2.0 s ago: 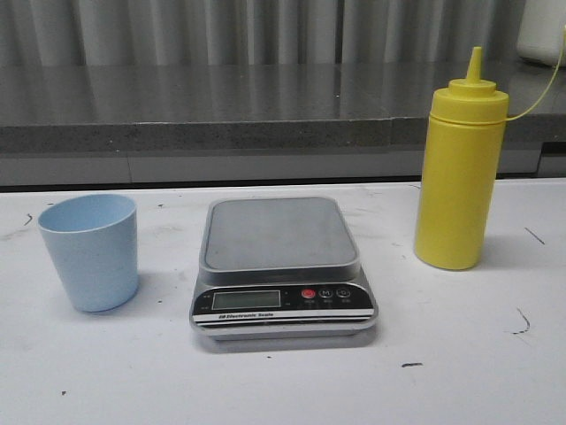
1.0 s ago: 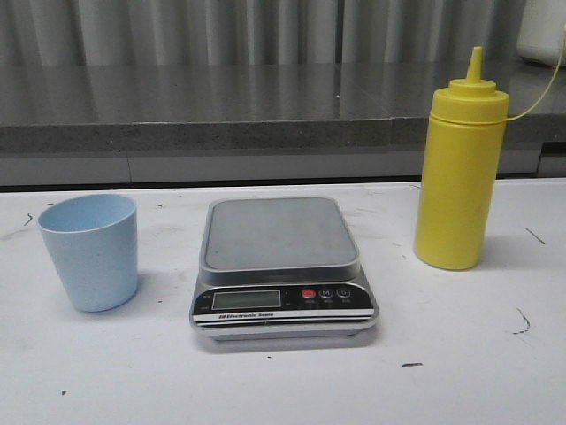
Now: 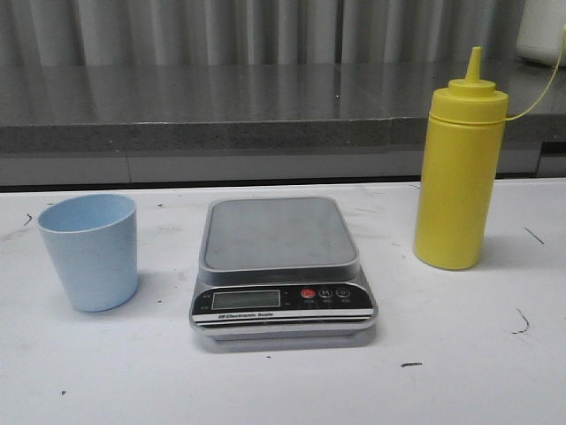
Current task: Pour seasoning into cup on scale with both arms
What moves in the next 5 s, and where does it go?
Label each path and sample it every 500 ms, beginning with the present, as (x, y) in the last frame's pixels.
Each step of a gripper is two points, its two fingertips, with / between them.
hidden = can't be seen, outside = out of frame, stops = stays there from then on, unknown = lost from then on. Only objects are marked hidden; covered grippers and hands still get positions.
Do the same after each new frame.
light blue plastic cup: (91, 252) (91, 252) (91, 252) (91, 252) (88, 257) (104, 204) (212, 177) (272, 190) (275, 191) stops
robot's left gripper: outside outside outside (78, 125)/(131, 135) (124, 271)/(144, 279) (136, 217)/(138, 218) (254, 166)/(256, 167) (297, 177)/(311, 182) (282, 140)/(322, 151) (297, 73)/(306, 73) (156, 61)/(157, 61)

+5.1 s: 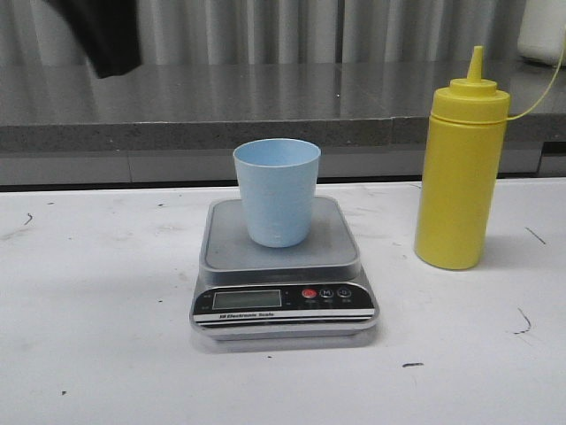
yellow squeeze bottle: (460, 171) (460, 171) (460, 171) (460, 171) (460, 171) (460, 171) (460, 171) (459, 171) (455, 170) (450, 117) (424, 52)
robot's left gripper: (114, 69)/(114, 69) outside outside stops
robot's right gripper: outside outside outside outside (546, 166)/outside (459, 211)/(528, 206) (433, 217)/(496, 220) (400, 185)/(458, 189) (403, 196)/(451, 199) (405, 148)/(454, 146) (394, 97)/(430, 56)

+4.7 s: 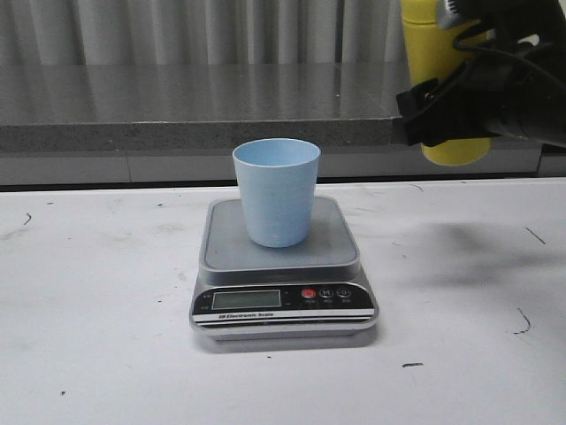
yellow squeeze bottle: (446, 66) (403, 39) (371, 21) (358, 21) (386, 43) (420, 67) (448, 96) (452, 142) (458, 172) (469, 175) (471, 176)
robot's right gripper: (400, 100)/(448, 79) (395, 74)/(418, 20) (370, 28)/outside (364, 30)/outside (402, 63)/(429, 17) (392, 95)/(439, 89) (415, 133)/(467, 135) (416, 193)/(466, 192) (411, 198)/(461, 194) (424, 217)/(490, 209) (446, 291)/(507, 274)

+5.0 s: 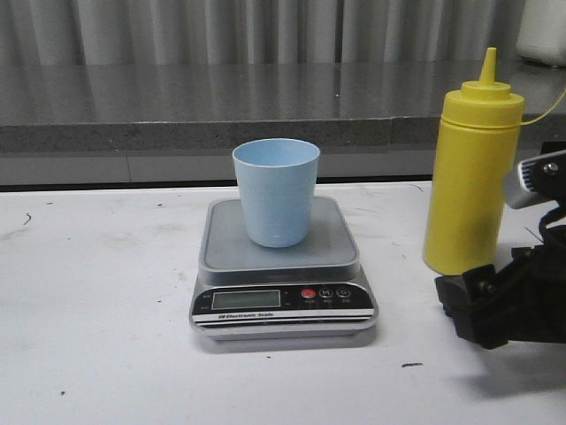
robot's right gripper: (446, 291)/(507, 274) (516, 320)/(516, 320) outside outside outside stops

